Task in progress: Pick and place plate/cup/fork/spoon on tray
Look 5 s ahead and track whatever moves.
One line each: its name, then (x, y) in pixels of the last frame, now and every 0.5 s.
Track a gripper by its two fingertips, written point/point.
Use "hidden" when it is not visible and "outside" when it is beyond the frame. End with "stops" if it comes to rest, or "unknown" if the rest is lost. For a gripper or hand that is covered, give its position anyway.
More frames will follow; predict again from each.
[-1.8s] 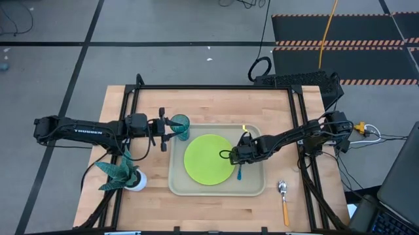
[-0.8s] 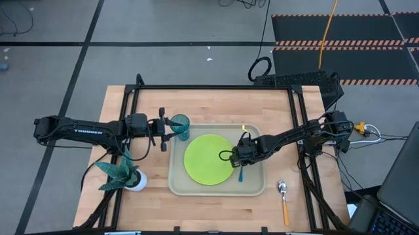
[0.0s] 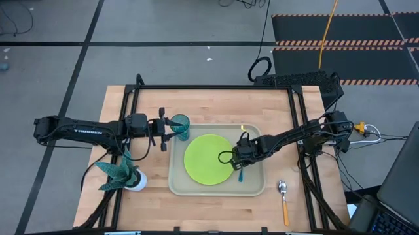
robot's right gripper: (242, 161)/(243, 160) (242, 160)/(243, 160) (242, 160)/(243, 160) (248, 157)/(249, 157) (231, 140)/(232, 140) (241, 144)/(247, 143) (240, 140)/(248, 139) (238, 143)/(245, 141) (237, 143)/(244, 141) (241, 140)/(248, 137) (251, 169)/(259, 168)

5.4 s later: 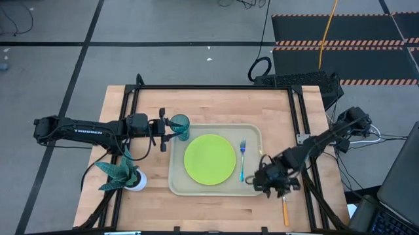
spoon with orange handle: (284, 202) (284, 202) (284, 202) (284, 202) (284, 202) (284, 203) (285, 204) (283, 198) (274, 180) (255, 157) (251, 153)
robot's right gripper: (268, 198)/(277, 198) (277, 203)/(286, 202) (277, 195)/(285, 195) (279, 197)/(287, 196) (279, 200)/(287, 199) (281, 200)/(282, 200) (284, 199)/(284, 199) (279, 194)/(279, 194) (274, 173)/(274, 173) (257, 155)/(257, 155) (253, 154)/(253, 154)

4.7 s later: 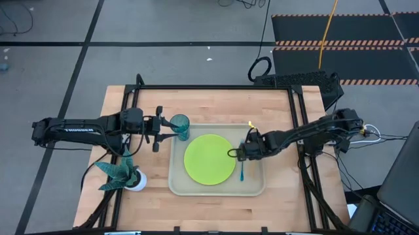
spoon with orange handle: (251, 150) (252, 154) (253, 158) (253, 160) (253, 160) (253, 161) (249, 160) (241, 154) (231, 153) (225, 167) (218, 170)
robot's left gripper: (179, 127)/(179, 135) (179, 127)/(179, 135) (179, 128)/(179, 135) (179, 128)/(179, 135) (179, 128)/(179, 135) (179, 128)/(178, 135) (179, 128)/(178, 135) (179, 128)/(178, 135) (179, 128)/(179, 135) (178, 136)/(176, 143) (194, 150)/(191, 157)
robot's right gripper: (250, 154)/(250, 154) (252, 155)/(252, 155) (251, 156)/(252, 156) (251, 156)/(255, 155) (249, 157)/(254, 157) (250, 158)/(255, 157) (249, 158)/(249, 158) (239, 147)/(239, 147) (228, 142)/(228, 142) (224, 162)/(224, 162) (216, 165)/(216, 165)

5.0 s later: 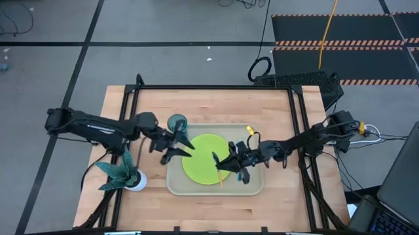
spoon with orange handle: (218, 170) (217, 170) (216, 170) (216, 170) (216, 170) (216, 170) (216, 172) (215, 174) (215, 175) (214, 171) (209, 160)
robot's left gripper: (194, 150)/(191, 157) (209, 158)/(205, 164) (212, 150)/(209, 157) (213, 148)/(210, 154) (213, 149)/(210, 154) (211, 158)/(209, 163) (220, 150)/(218, 154) (221, 150)/(219, 155) (219, 156)/(219, 156) (217, 152)/(217, 152) (207, 139)/(207, 139)

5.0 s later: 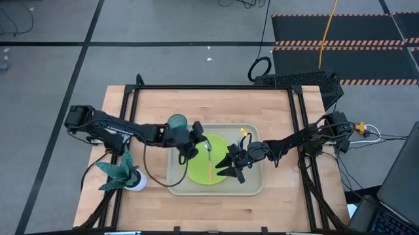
spoon with orange handle: (209, 160) (209, 153) (207, 147) (209, 147) (211, 146) (215, 146) (218, 145) (238, 142) (246, 146) (248, 151) (249, 153)
robot's left gripper: (207, 139)/(207, 139) (198, 130)/(198, 130) (193, 134)/(193, 134) (196, 133)/(196, 133) (197, 135)/(197, 135) (198, 135)/(198, 137) (200, 128)/(200, 130) (203, 123)/(203, 125) (204, 112)/(204, 114) (184, 112)/(184, 115) (178, 117)/(178, 119)
robot's right gripper: (216, 172)/(214, 166) (212, 156)/(213, 150) (212, 159)/(212, 153) (214, 161)/(215, 155) (216, 159)/(217, 158) (217, 157)/(217, 157) (222, 157)/(222, 157) (241, 154)/(241, 154) (248, 162)/(248, 162) (250, 167)/(250, 167) (251, 170)/(251, 170)

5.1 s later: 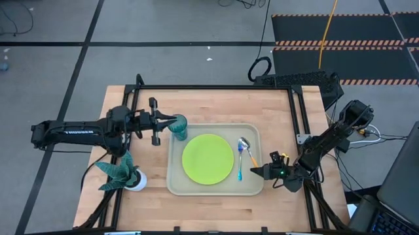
spoon with orange handle: (249, 153) (250, 156) (250, 158) (251, 159) (251, 160) (250, 160) stops
robot's left gripper: (177, 118)/(177, 120) (169, 118)/(170, 121) stops
robot's right gripper: (251, 170)/(251, 170) (253, 168)/(253, 169) (253, 169)/(253, 170) (251, 173)/(252, 173) (249, 174)/(251, 175) (246, 177)/(249, 178) (247, 177)/(252, 179) (243, 175)/(248, 177) (243, 177)/(248, 178) (234, 161)/(237, 159) (233, 144)/(235, 136)

